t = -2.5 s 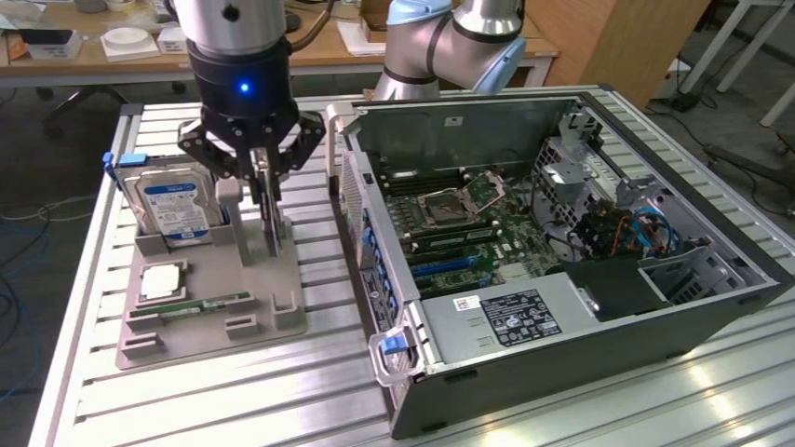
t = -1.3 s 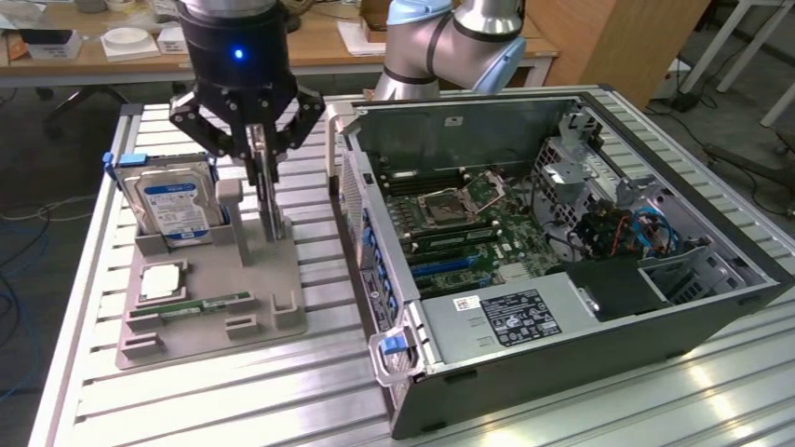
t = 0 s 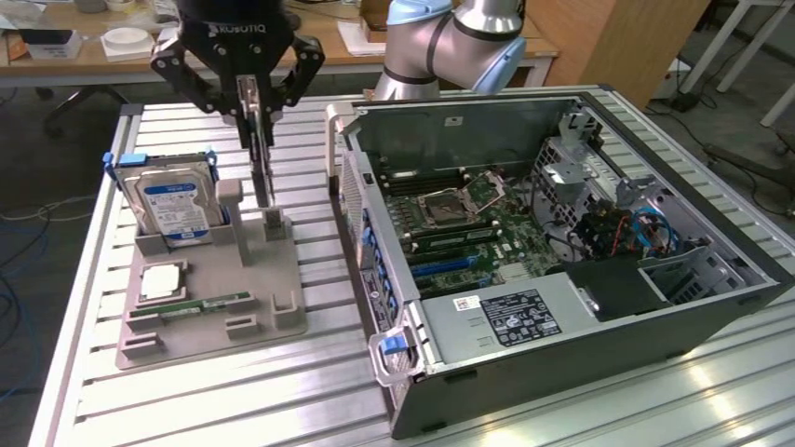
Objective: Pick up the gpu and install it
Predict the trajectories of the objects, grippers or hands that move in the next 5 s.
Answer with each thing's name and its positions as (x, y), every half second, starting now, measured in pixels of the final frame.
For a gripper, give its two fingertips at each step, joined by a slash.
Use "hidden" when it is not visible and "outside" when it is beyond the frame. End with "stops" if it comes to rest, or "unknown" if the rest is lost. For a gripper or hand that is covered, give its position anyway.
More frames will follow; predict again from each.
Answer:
black graphics card: (258, 145) (257, 137) (260, 134) (267, 134) (280, 134) (293, 133) (307, 133) (316, 133) (324, 134) (332, 134) (340, 134)
black Robotiq gripper: (250, 147)/(266, 145) (247, 139)/(264, 138) (250, 137)/(267, 135) (257, 137)/(273, 135) (270, 136)/(287, 135) (284, 136)/(300, 135) (297, 135)/(313, 134) (306, 135)/(322, 134) (314, 135)/(330, 134) (321, 135)/(338, 134) (328, 135)/(344, 135)

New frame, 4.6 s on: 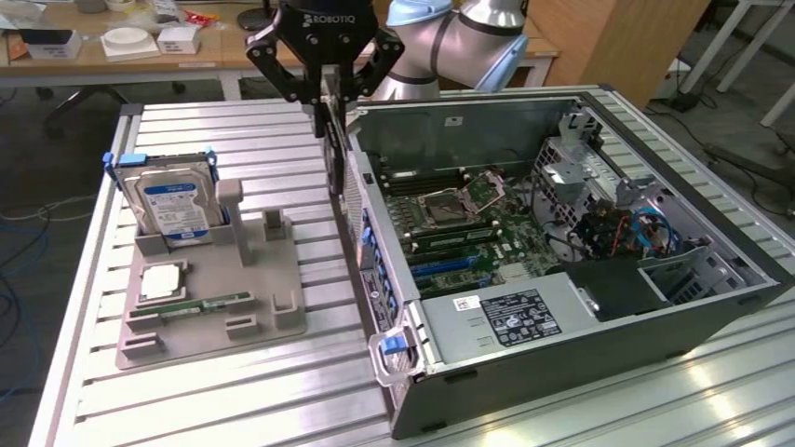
black graphics card: (334, 134) (341, 134) (348, 134) (354, 134) (358, 135) (362, 135) (366, 135) (370, 135) (374, 135) (378, 136) (382, 137)
black Robotiq gripper: (323, 135)/(339, 134) (329, 135)/(345, 135) (335, 135)/(352, 135) (342, 135)/(358, 135) (346, 136)/(362, 136) (351, 136)/(367, 136) (355, 137)/(371, 137) (360, 137)/(375, 137) (363, 137)/(379, 137) (367, 137)/(383, 137) (371, 138)/(386, 138)

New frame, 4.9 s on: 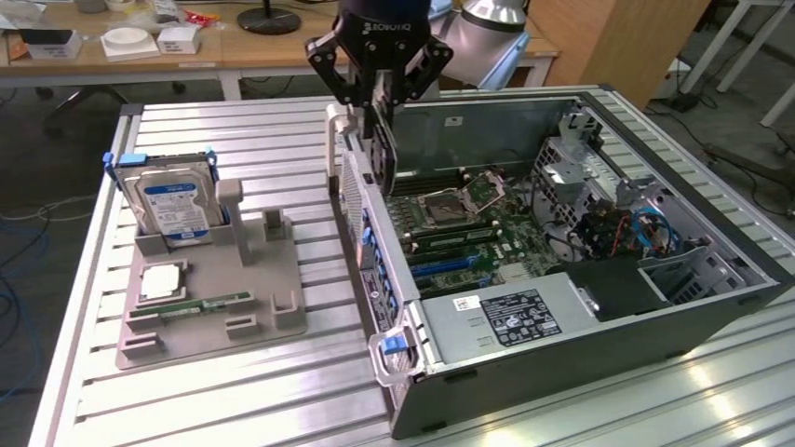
black graphics card: (381, 137) (385, 137) (389, 137) (392, 137) (395, 137) (396, 137) (398, 137) (400, 138) stops
black Robotiq gripper: (370, 138)/(385, 138) (374, 138)/(389, 138) (378, 138)/(393, 138) (381, 139)/(396, 139) (384, 139)/(398, 139) (386, 139)/(401, 139) (388, 140)/(403, 140) (390, 140)/(405, 140) stops

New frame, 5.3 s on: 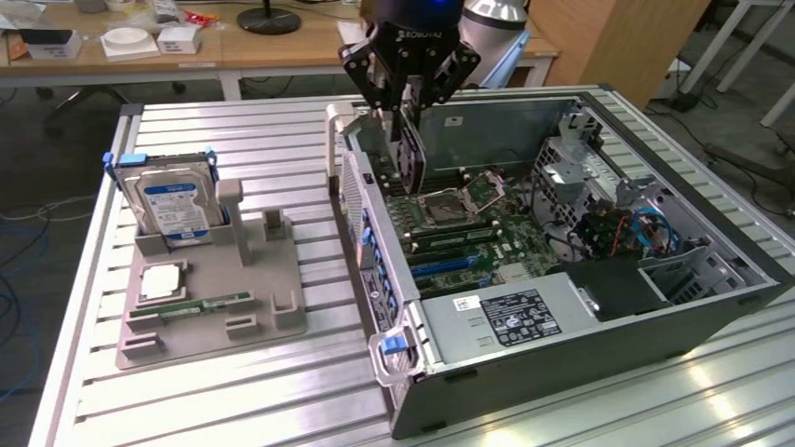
black graphics card: (407, 138) (410, 138) (412, 138) (414, 139) (416, 139) (418, 139) (420, 140) (422, 140) stops
black Robotiq gripper: (397, 142)/(412, 142) (400, 142)/(415, 142) (402, 142)/(417, 142) (404, 142)/(419, 142) (407, 143)/(421, 143) (408, 143)/(423, 143) (410, 143)/(425, 143) stops

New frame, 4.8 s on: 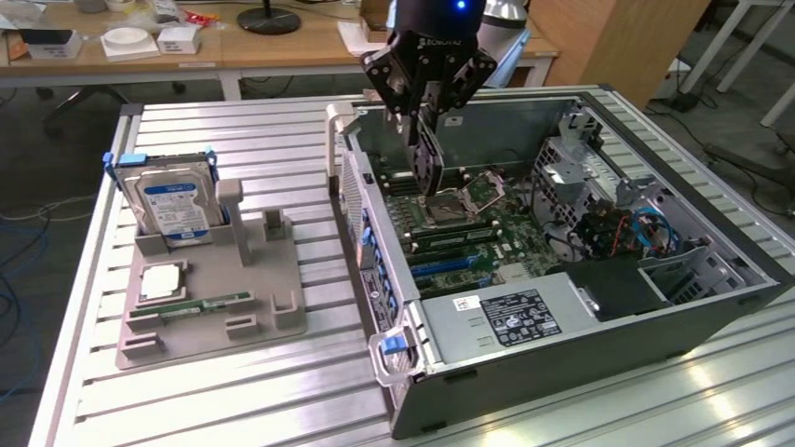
black graphics card: (426, 142) (427, 142) (428, 143) (430, 143) (433, 143) (435, 144) (438, 144) (440, 144) (443, 144) stops
black Robotiq gripper: (415, 145)/(430, 145) (416, 146)/(431, 146) (418, 146)/(432, 146) (420, 147)/(434, 147) (423, 147)/(436, 147) (425, 148)/(439, 148) (427, 148)/(441, 148) (429, 149)/(443, 149) (432, 149)/(446, 149) stops

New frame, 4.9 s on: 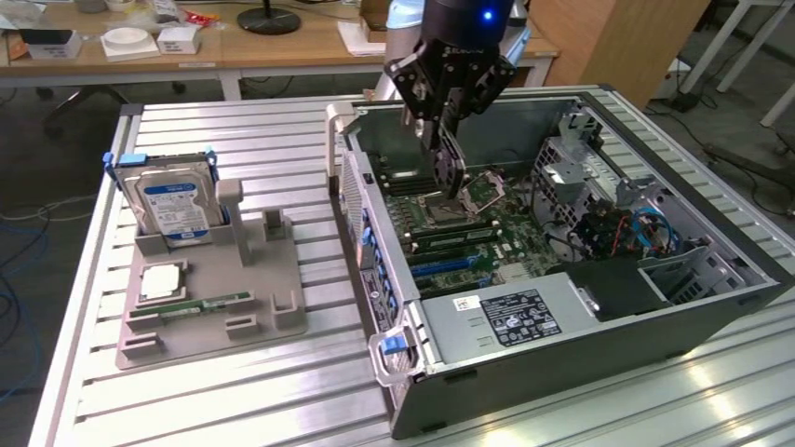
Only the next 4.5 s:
black graphics card: (447, 145) (449, 146) (450, 147) (453, 147) (455, 147) (457, 148) (460, 148) (466, 148) (472, 149) (477, 149)
black Robotiq gripper: (436, 150)/(450, 150) (438, 150)/(451, 150) (439, 150)/(453, 150) (441, 151)/(455, 151) (443, 152)/(457, 152) (446, 152)/(459, 152) (449, 153)/(462, 153) (455, 153)/(469, 153) (462, 153)/(475, 153) (467, 153)/(481, 153)

